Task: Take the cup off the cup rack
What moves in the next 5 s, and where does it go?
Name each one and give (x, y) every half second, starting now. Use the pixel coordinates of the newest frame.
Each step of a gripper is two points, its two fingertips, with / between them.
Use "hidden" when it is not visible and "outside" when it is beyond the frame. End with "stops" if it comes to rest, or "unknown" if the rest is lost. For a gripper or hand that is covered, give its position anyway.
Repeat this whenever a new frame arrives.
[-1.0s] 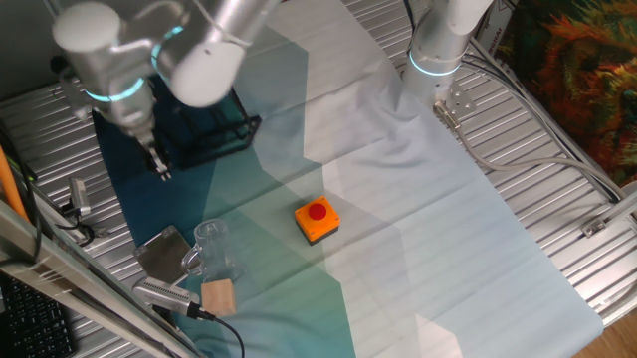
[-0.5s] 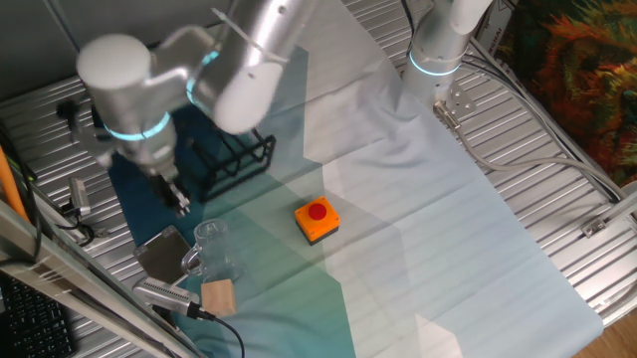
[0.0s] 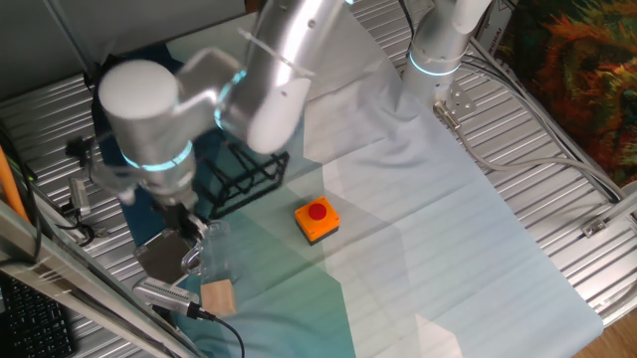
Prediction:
black wire cup rack: (239, 175) (250, 180) (262, 186) (269, 189) stops
orange box with red button: (317, 221) (321, 225) (325, 229) stops
gripper: (193, 246)/(186, 241) (198, 257)/(189, 253) (200, 256)/(192, 252) (199, 257)/(191, 253) (200, 257)/(193, 252) (199, 256)/(193, 251) (200, 248)/(194, 242) (200, 231)/(195, 225) (201, 222)/(195, 216) stops

